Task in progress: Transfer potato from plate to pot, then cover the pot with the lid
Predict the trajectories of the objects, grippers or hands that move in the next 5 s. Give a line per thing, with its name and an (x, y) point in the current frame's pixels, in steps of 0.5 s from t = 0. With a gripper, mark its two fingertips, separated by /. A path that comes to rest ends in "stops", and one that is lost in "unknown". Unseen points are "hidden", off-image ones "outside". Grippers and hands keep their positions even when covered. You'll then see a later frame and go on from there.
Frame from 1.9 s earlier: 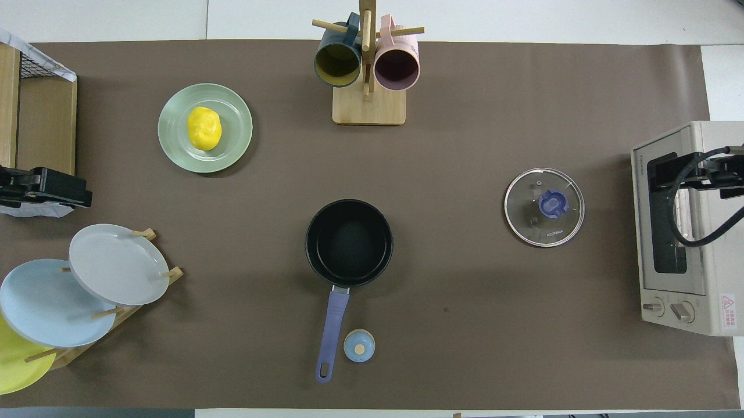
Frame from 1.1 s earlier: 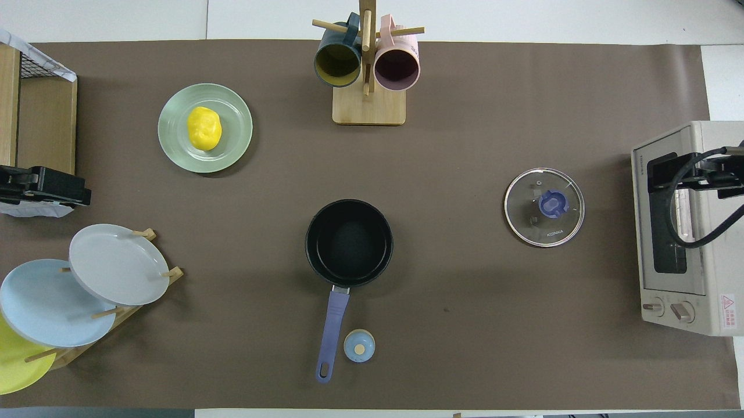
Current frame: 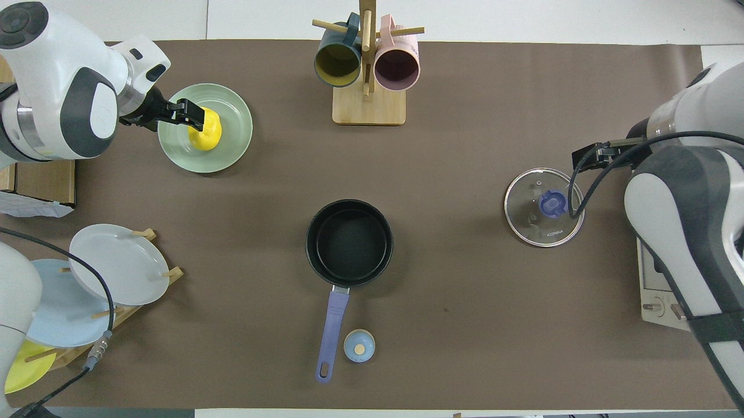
yellow potato: (205, 128) (205, 128) (205, 128) (204, 128) (202, 122) (227, 139) (328, 227) (354, 253) (357, 255) hidden hidden
glass lid with blue knob: (544, 207) (544, 207) (544, 207) (544, 207) (544, 207) (544, 207) (544, 207) (543, 208) (540, 196) (528, 190) (513, 190)
robot's left gripper: (197, 124)/(155, 125) (220, 121)/(180, 120) (221, 126)/(182, 126) (218, 128)/(189, 128) (212, 118)/(184, 121) (290, 170)/(256, 179) (365, 234)/(334, 241) (368, 248)/(339, 254) (373, 252)/(345, 257) (374, 252)/(346, 257) (373, 248)/(334, 253)
robot's right gripper: (628, 162)/(576, 166) (585, 177)/(541, 184) (578, 190)/(536, 199) (572, 193)/(531, 202) (570, 194)/(529, 203) (567, 197)/(528, 206) (561, 199)/(534, 205) (563, 194)/(534, 200) (560, 181)/(531, 188) (549, 176)/(519, 183) (536, 177)/(505, 183)

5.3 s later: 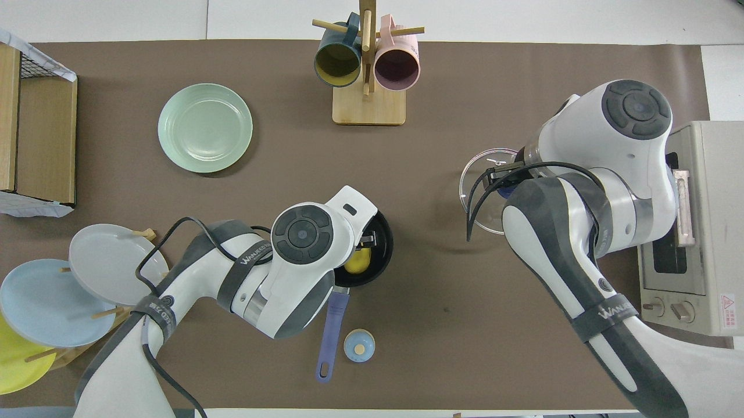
glass lid with blue knob: (503, 192) (454, 201) (407, 212) hidden hidden hidden hidden hidden hidden (349, 242) (349, 242)
robot's left gripper: (363, 240)/(322, 245) (278, 195)/(225, 206) (128, 182)/(68, 185) (102, 201)/(38, 202) (97, 199)/(32, 200) (105, 201)/(41, 202) (100, 200)/(35, 201) (97, 200)/(33, 201) (96, 200)/(31, 202) (91, 199)/(26, 202) (90, 200)/(25, 202)
robot's right gripper: (523, 180)/(492, 185) (490, 187)/(458, 189) (385, 224)/(350, 222) (366, 239)/(332, 239) (366, 239)/(333, 241) (365, 240)/(333, 241) (364, 239)/(332, 240) (363, 238)/(332, 240) (364, 237)/(331, 238) (411, 203)/(360, 202) (559, 155)/(501, 156)

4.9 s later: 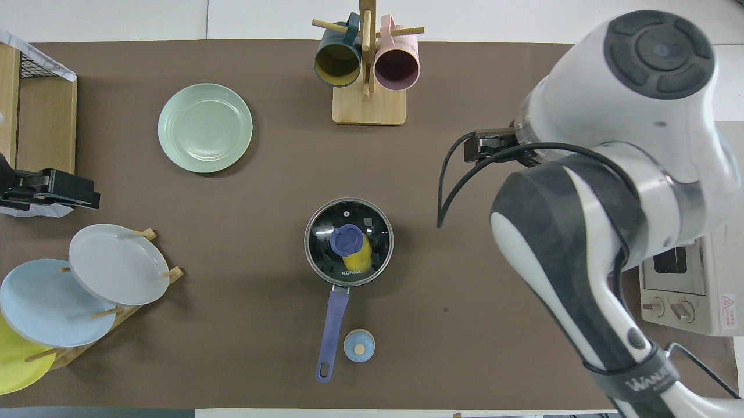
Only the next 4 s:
robot's left gripper: (90, 199)/(25, 202) (78, 202)/(10, 204) (69, 212)/outside (87, 212)/(21, 215) stops
robot's right gripper: (539, 158)/(482, 158) (650, 160)/(588, 160) (696, 173)/(632, 173) (717, 185)/(651, 182) (719, 191)/(653, 188) (710, 201)/(645, 199) (712, 197)/(646, 196) (702, 196)/(638, 195) (705, 196)/(641, 195)

